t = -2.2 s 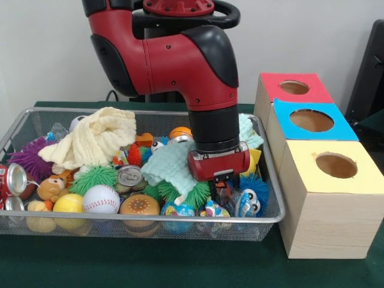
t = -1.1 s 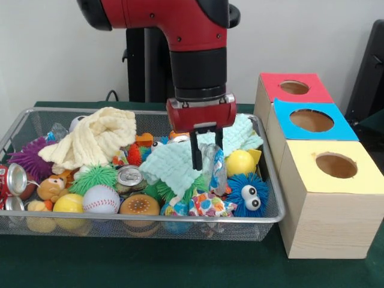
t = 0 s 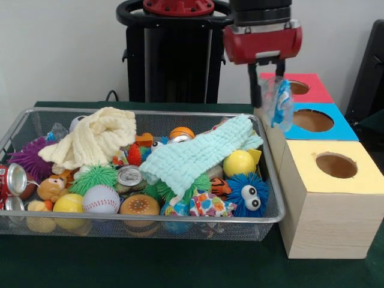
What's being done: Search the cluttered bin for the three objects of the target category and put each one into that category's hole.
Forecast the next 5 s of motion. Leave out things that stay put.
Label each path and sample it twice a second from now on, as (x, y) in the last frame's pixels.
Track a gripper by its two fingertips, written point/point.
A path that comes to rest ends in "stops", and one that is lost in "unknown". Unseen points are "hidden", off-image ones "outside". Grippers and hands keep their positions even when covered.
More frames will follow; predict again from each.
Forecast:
crushed clear plastic bottle with blue label: (278, 103) (309, 86) (304, 88) (277, 98) (266, 103) (272, 94) (286, 87) (290, 91) (298, 94) (314, 94) (332, 94)
gripper: (260, 111)/(249, 113) (300, 86)/(290, 88) (298, 86)/(288, 87) (270, 94)/(261, 94) (263, 102)/(255, 101) (268, 93)/(260, 92) (283, 82)/(274, 80) (286, 87)/(277, 85) (293, 95)/(284, 94) (310, 95)/(302, 94) (324, 94)/(316, 93)

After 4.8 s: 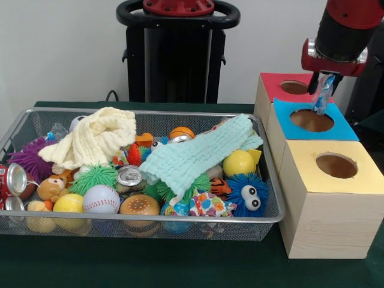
crushed clear plastic bottle with blue label: (323, 94) (340, 94) (344, 96) (333, 103) (321, 108) (310, 106) (303, 105) (309, 104) (318, 103) stops
gripper: (320, 94)/(311, 93) (333, 95)/(324, 94) (339, 99)/(330, 98) (331, 108)/(322, 107) (316, 113)/(306, 112) (305, 111)/(296, 109) (298, 108)/(290, 107) (301, 108)/(292, 106) (315, 106)/(306, 105) stops

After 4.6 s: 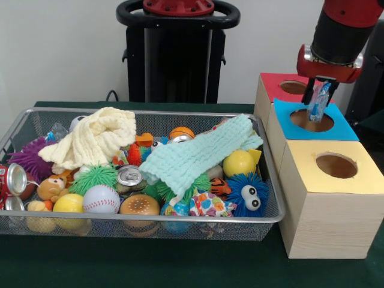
gripper: (314, 105)/(305, 103) (313, 104)/(305, 103) (313, 103)/(304, 102) (318, 104)/(297, 101) (318, 102)/(297, 99) (312, 97)/(290, 93) (291, 96)/(268, 91) (254, 107)/(231, 101) (204, 112)/(180, 105) (125, 104)/(102, 94) (71, 95)/(49, 84)

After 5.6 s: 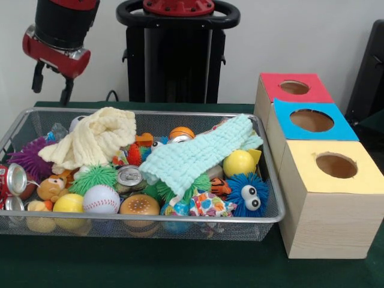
gripper: (57, 103)/(36, 93) (65, 122)/(44, 114) (75, 136)/(55, 130) (80, 141)/(61, 136) (69, 140)/(49, 134) (48, 135)/(28, 128) (56, 140)/(36, 133) (75, 145)/(55, 140) (79, 144)/(59, 139) (64, 136)/(43, 129) (52, 132)/(31, 125)

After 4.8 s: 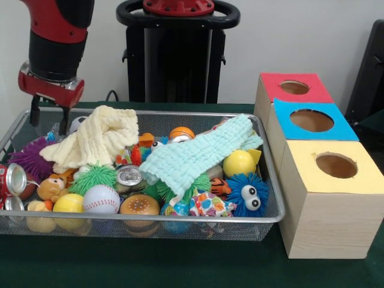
gripper: (56, 133)/(35, 126) (47, 130)/(27, 123) (35, 124)/(15, 116) (30, 120)/(11, 113) (39, 120)/(21, 113) (56, 125)/(38, 119) (66, 132)/(47, 127) (67, 143)/(48, 139) (60, 147)/(43, 143) (56, 146)/(45, 143) (54, 145)/(44, 143)

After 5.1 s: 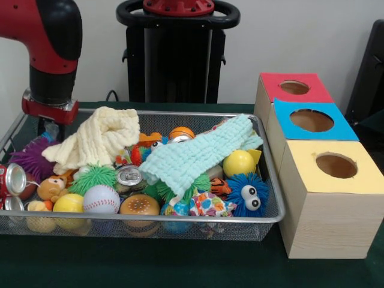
crushed clear plastic bottle with blue label: (45, 140) (34, 128) (42, 127) (61, 125) (95, 118) (128, 116) (159, 116) (200, 111) (238, 102) (274, 85) (286, 80)
gripper: (53, 144)/(42, 141) (45, 128)/(34, 125) (55, 128)/(43, 125) (77, 124)/(64, 121) (108, 116)/(95, 113) (138, 115)/(125, 113) (172, 114)/(157, 113) (211, 109)/(196, 108) (253, 96)/(238, 96) (287, 80)/(271, 81) (300, 75)/(284, 76)

